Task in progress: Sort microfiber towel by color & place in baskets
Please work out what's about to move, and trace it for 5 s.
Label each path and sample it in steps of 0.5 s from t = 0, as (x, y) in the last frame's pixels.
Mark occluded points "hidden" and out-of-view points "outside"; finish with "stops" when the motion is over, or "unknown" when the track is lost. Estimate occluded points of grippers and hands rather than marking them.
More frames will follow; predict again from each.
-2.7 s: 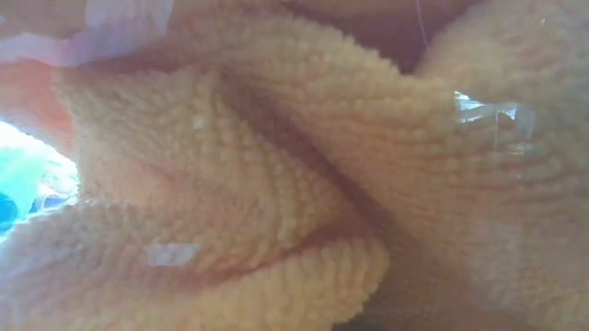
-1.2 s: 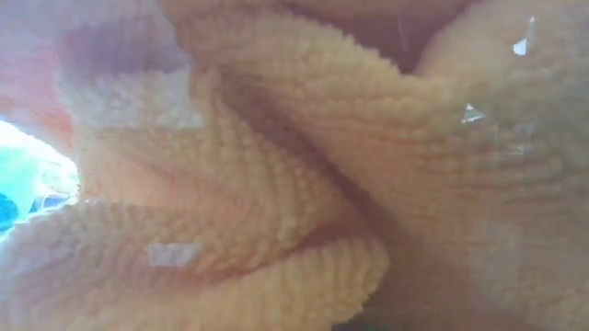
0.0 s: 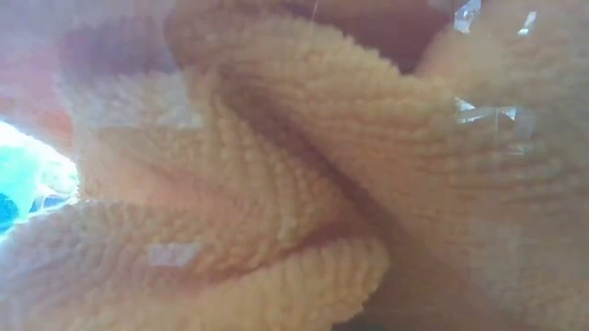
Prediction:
orange microfiber towel: (299, 165) (297, 169) (296, 172) stops

